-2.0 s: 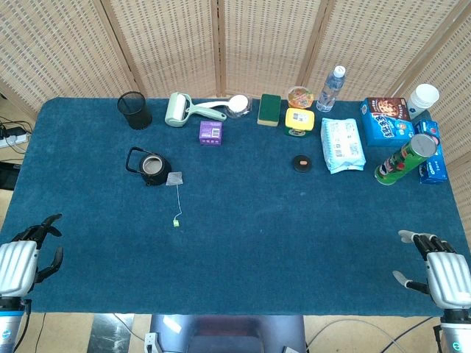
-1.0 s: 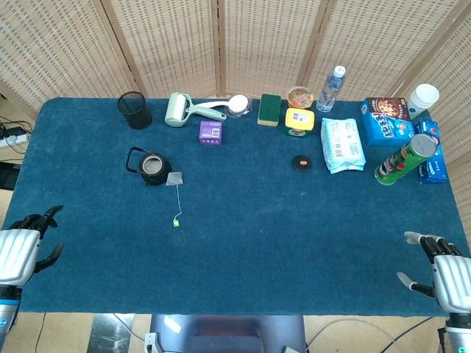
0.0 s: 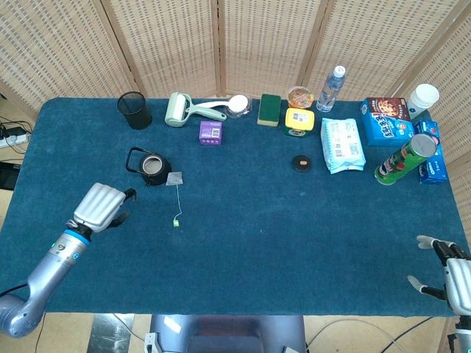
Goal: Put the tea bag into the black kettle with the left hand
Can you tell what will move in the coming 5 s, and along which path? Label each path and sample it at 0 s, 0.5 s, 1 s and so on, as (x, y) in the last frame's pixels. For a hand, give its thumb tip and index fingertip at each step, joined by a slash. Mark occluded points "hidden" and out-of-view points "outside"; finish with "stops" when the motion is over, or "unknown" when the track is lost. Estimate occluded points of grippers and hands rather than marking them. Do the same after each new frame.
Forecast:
left robot hand: (127, 214)/(135, 196) (147, 216)/(155, 201) (160, 221)/(166, 208) (169, 224)/(174, 213) (174, 225)/(176, 215) (175, 225)/(177, 217) (176, 224)/(177, 218) (177, 226)/(178, 221) (177, 227)/(177, 222) (176, 224)/(177, 220) (175, 215)/(177, 210)
right robot hand: (408, 277)/(417, 238) (412, 276)/(422, 237) (416, 276)/(426, 238) (421, 278)/(433, 239) (425, 277)/(437, 239) (426, 278)/(440, 240) stops

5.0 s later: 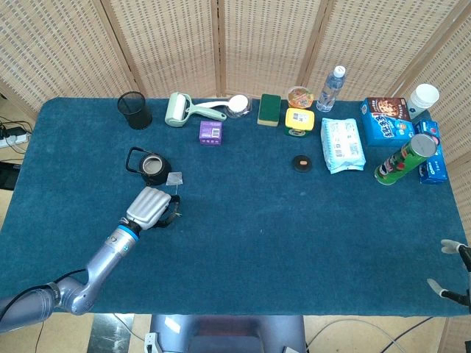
tea bag with string and tag: (175, 181) (175, 192) (177, 199) (162, 169) (149, 163) (144, 180) (150, 168) (148, 165) (150, 164) stops
left robot hand: (175, 215)/(177, 210) (173, 199)/(174, 194) (164, 181)/(164, 176) (149, 166)/(150, 161) (134, 155)/(135, 150) (129, 150)/(129, 146) (129, 148)/(129, 143) (128, 150)/(129, 146) (135, 160)/(136, 155) (147, 176)/(147, 172) (152, 192)/(155, 178)

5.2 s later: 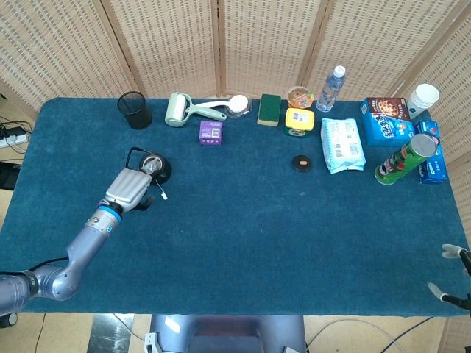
left robot hand: (152, 197)/(158, 179) (142, 191)/(155, 173) (133, 188)/(146, 167) (135, 188)/(147, 167) (139, 187)/(149, 167) (141, 187)/(151, 168) (141, 186)/(153, 165) (135, 182)/(146, 161) (131, 180)/(142, 158) (128, 183)/(137, 155) (103, 202)/(104, 165)
right robot hand: (428, 283)/(443, 246) (429, 284)/(443, 246) (430, 284)/(444, 247) (431, 284)/(445, 248) (432, 285)/(447, 248) (433, 286)/(448, 250) (433, 286)/(449, 250) (433, 286)/(448, 249) (431, 285)/(446, 248) (427, 280)/(441, 242) (415, 273)/(426, 233)

